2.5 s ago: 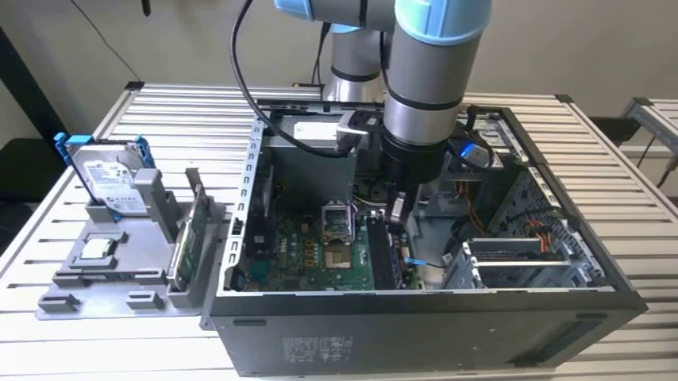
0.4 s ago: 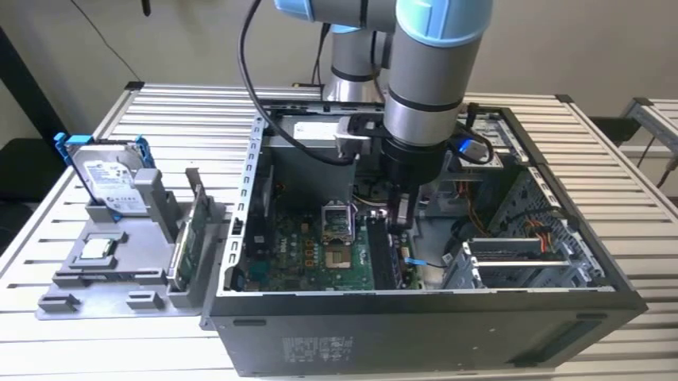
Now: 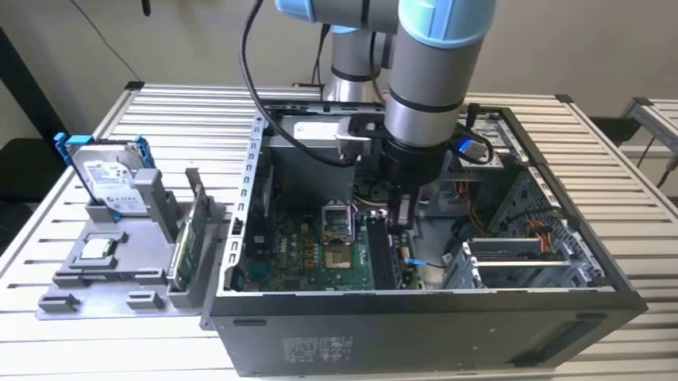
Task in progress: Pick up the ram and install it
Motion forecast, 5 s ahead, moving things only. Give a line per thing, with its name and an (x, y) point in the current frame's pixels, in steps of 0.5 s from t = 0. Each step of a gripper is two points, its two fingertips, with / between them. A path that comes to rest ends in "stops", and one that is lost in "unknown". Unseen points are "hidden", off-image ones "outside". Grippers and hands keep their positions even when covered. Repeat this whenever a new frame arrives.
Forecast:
gripper: (394, 231)/(394, 231) (394, 232)/(394, 232) (396, 235)/(396, 235) (396, 239)/(396, 239) (395, 240)/(395, 240) (395, 242)/(395, 242) (394, 244)/(394, 244) (395, 245)/(395, 246) (394, 247)/(394, 247) (396, 240)/(396, 240) (399, 231)/(399, 231)

